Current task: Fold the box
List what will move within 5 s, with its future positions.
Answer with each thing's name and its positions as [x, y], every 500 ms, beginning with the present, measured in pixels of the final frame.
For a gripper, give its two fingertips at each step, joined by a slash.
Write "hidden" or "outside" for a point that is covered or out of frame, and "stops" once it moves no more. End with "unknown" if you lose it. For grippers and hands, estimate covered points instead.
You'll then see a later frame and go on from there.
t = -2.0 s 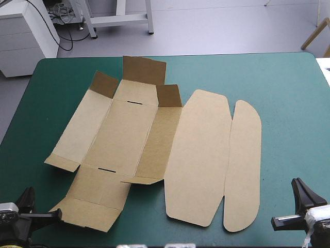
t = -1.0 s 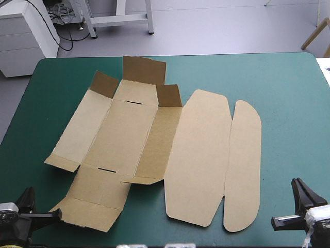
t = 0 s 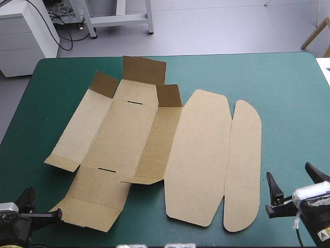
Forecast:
right gripper: [269, 173]/[308, 163] [247, 140]/[281, 126] [213, 124]/[238, 109] [178, 107]/[195, 93] [165, 101]/[176, 86] [167, 102]/[176, 88] [175, 94]/[186, 80] [190, 79]/[205, 65] [205, 64]/[224, 50] [199, 59]/[220, 46] [183, 67]/[202, 55]

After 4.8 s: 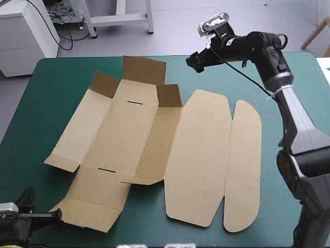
brown cardboard box: [157, 149] [157, 149] [157, 149] [157, 149] [156, 151] [150, 154] [150, 158] [157, 163] [161, 166] stops
right gripper: [187, 61]/[207, 49] [177, 75]/[195, 63] [167, 89]/[182, 77] [163, 97]/[172, 88] [165, 97]/[167, 94] [160, 101]/[162, 99] [158, 105]/[159, 103] [160, 109]/[161, 107] [160, 113]/[161, 110] [156, 117]/[156, 107] [155, 113]/[156, 92]

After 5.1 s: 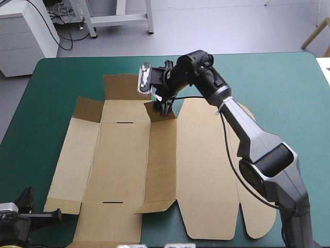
brown cardboard box: [159, 165] [159, 165] [159, 165] [159, 165] [159, 165] [159, 165] [159, 165] [164, 164] [169, 163] [170, 163] [164, 165]
left gripper: [28, 188]/[32, 188] [26, 188]/[33, 187] [8, 191]/[49, 183] [1, 164]/[31, 159] [21, 132]/[56, 134] [36, 141]/[56, 141] [58, 170]/[69, 163] [76, 174]/[87, 166] [89, 172]/[101, 164] [91, 166]/[94, 163] [87, 139]/[90, 139]
right gripper: [155, 109]/[156, 87] [171, 76]/[186, 56] [186, 80]/[209, 60] [227, 120]/[255, 104] [250, 148]/[281, 132] [260, 166]/[292, 150] [268, 178]/[304, 168] [270, 178]/[306, 170] stops

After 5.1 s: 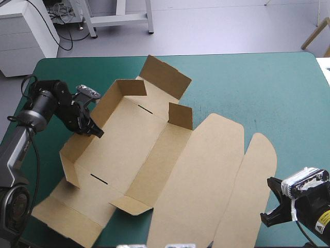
brown cardboard box: [163, 165] [162, 161] [171, 165] [177, 167] [178, 170] [176, 169] [174, 169] [174, 169] [173, 169] [171, 170] [169, 170]
left gripper: [87, 135]/[89, 134] [121, 107]/[123, 108] [148, 99]/[149, 101] [154, 107]/[154, 109] [156, 119]/[157, 121] [153, 119]/[154, 121] stops
right gripper: [269, 179]/[304, 171] [269, 179]/[304, 171] [268, 179]/[304, 171] [268, 179]/[304, 171] [267, 177]/[303, 170] [258, 159]/[294, 152] [240, 119]/[277, 113] [231, 88]/[261, 83] [237, 96]/[262, 92] [231, 117]/[253, 109] [218, 138]/[238, 126]

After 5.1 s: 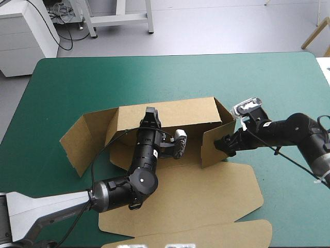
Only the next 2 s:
brown cardboard box: [168, 171] [165, 171] [162, 171] [155, 173] [155, 175]
right gripper: [215, 143]/[235, 130] [198, 144]/[221, 130] [188, 142]/[212, 130] [199, 134]/[205, 131] [202, 133]/[205, 131]

